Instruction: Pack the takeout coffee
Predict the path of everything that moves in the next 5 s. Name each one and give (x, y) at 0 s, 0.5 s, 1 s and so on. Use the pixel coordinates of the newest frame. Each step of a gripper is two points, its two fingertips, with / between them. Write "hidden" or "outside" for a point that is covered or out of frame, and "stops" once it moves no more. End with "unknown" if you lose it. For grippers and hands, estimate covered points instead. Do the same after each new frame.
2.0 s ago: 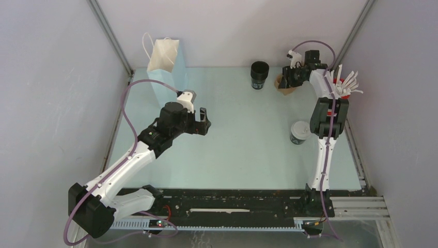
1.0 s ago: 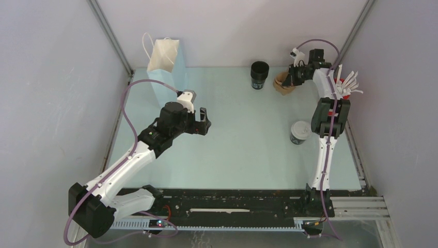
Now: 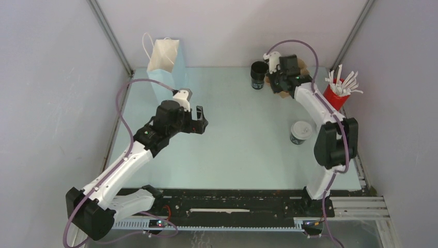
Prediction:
brown pulp cup carrier: (291, 74) (236, 122) (236, 130) (232, 124) (226, 125) (221, 128) (221, 129) (221, 130) (221, 131) (224, 135) (236, 145)
robot's left gripper: (188, 118)/(206, 121) (167, 104)/(187, 103) (184, 110)/(197, 107) (214, 132)/(220, 132) (217, 133)/(217, 133) (211, 136)/(211, 136) (210, 138)/(210, 138) (210, 138)/(210, 138) (210, 139)/(210, 139) (184, 121)/(200, 122) (146, 57)/(165, 50)
robot's right gripper: (272, 86)/(272, 86) (233, 139)/(233, 139) (235, 153)/(235, 153) (232, 148)/(232, 148) (228, 155)/(233, 144) (225, 144)/(232, 129) (220, 141)/(225, 127) (217, 137)/(222, 123) (218, 135)/(221, 126) (221, 140)/(224, 132) (236, 151)/(239, 143)

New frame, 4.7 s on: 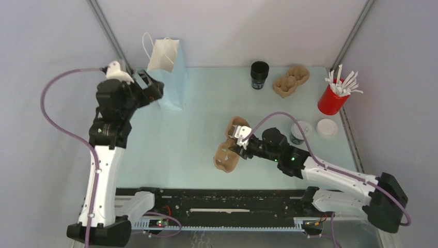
light blue paper bag: (168, 74) (168, 74) (172, 76) (189, 90) (229, 130) (230, 131) (231, 132) (231, 133) (230, 132) (229, 132) (225, 133)
brown pulp cup carrier: (231, 144) (239, 146) (247, 146) (258, 138) (282, 116) (264, 110) (246, 103) (231, 98) (228, 96) (225, 93) (204, 106)
robot's left gripper: (145, 91)/(164, 83) (152, 52)/(168, 46) (166, 46)/(167, 46) (204, 74)/(204, 74) (224, 113)/(224, 113) (214, 110)/(225, 116) (196, 117)/(209, 117) (202, 122)/(208, 121) (201, 122)/(203, 121) (201, 121)/(201, 121) (198, 116)/(198, 116)
robot's right gripper: (229, 148)/(232, 140) (240, 151)/(243, 143) (245, 150)/(248, 143) (254, 142)/(260, 136) (285, 111)/(293, 109) (258, 88)/(265, 88) (235, 90)/(240, 92) (232, 98)/(237, 100) (227, 100)/(232, 102) (228, 93)/(232, 95) (199, 99)/(204, 101)

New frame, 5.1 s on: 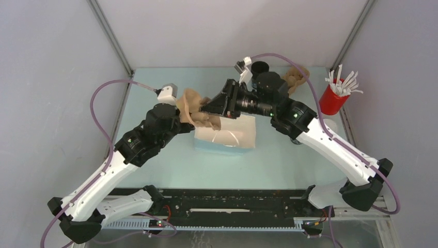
brown pulp cup carrier: (198, 110) (209, 116) (218, 121) (218, 120) (219, 119) (218, 117) (222, 118) (227, 121) (229, 122) (226, 122) (224, 124)
robot's right gripper: (202, 108)/(206, 109) (214, 116)/(218, 118) (221, 120)/(227, 123) (223, 117)/(229, 118) (218, 117)/(224, 118) (218, 114)/(224, 116) (221, 115)/(228, 116) (228, 118)/(235, 119) stops

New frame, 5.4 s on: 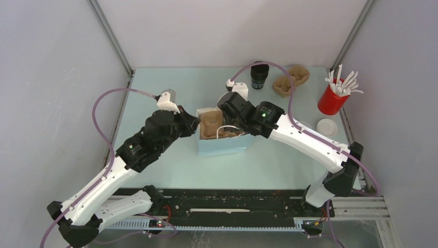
brown pulp cup carrier: (222, 126) (220, 128) (220, 131) (221, 134) (222, 136) stops
robot's left gripper: (199, 119)/(200, 119) (192, 122)/(198, 121) (181, 124)/(190, 122) (178, 123)/(189, 122) (180, 119)/(200, 120) (188, 105)/(209, 108) (182, 109)/(202, 112) (181, 117)/(200, 121) stops
robot's right gripper: (225, 124)/(233, 123) (222, 125)/(230, 124) (220, 127)/(228, 125) (215, 128)/(230, 124) (223, 118)/(240, 113) (280, 122)/(297, 123) (295, 123)/(315, 128) (294, 125)/(313, 130) stops

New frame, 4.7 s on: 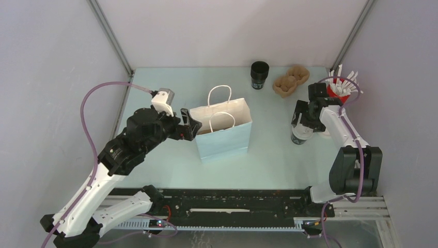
light blue paper bag: (222, 129) (222, 129) (222, 129) (222, 129) (222, 129) (221, 129) (220, 127) (215, 126) (208, 124) stops
brown pulp cup carrier: (222, 137) (222, 137) (222, 137) (222, 137) (222, 137) (222, 137) (221, 136) (213, 130) (204, 124) (205, 121) (207, 123)
black coffee cup with white lid: (301, 132) (292, 127) (283, 122) (276, 114) (274, 107) (273, 106) (270, 109) (261, 115) (252, 122) (244, 135) (245, 132)
robot's left gripper: (181, 119)/(201, 123) (181, 119)/(201, 123) (178, 127)/(197, 129) (180, 125)/(197, 124) (195, 109)/(206, 109) (186, 114)/(202, 113) (184, 119)/(196, 118) (193, 114)/(193, 114) (189, 99)/(189, 99) (193, 102)/(193, 102) (195, 97)/(195, 97)
robot's right gripper: (296, 126)/(314, 131) (295, 125)/(311, 129) (279, 121)/(295, 120) (276, 119)/(292, 115) (273, 111)/(289, 106) (274, 111)/(290, 106) (271, 113)/(287, 107) (266, 116)/(281, 107) (256, 127)/(267, 114) (248, 142)/(257, 126) (254, 142)/(263, 126)

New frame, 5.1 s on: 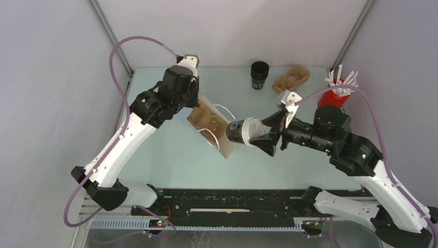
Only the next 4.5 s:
light blue paper bag: (209, 125) (216, 124) (217, 123) (218, 125) (219, 128) stops
brown pulp cup carrier: (208, 124) (213, 122) (211, 125) (211, 125) (214, 128) stops
black coffee cup with white lid: (245, 132) (234, 131) (233, 129) (228, 128) hidden hidden hidden hidden hidden hidden
robot's left gripper: (197, 95)/(197, 95) (199, 98)/(199, 98) (198, 101)/(198, 101) (199, 100)/(199, 100) (202, 102)/(202, 102) (205, 101)/(205, 101) (206, 103)/(206, 103) (205, 105)/(205, 105) stops
robot's right gripper: (249, 139)/(258, 123) (237, 140)/(246, 123) (233, 138)/(243, 121) (227, 144)/(235, 125) (223, 144)/(228, 125) (224, 144)/(230, 126) (224, 146)/(229, 129) (223, 144)/(229, 128) (220, 144)/(227, 128) (219, 146)/(225, 131)

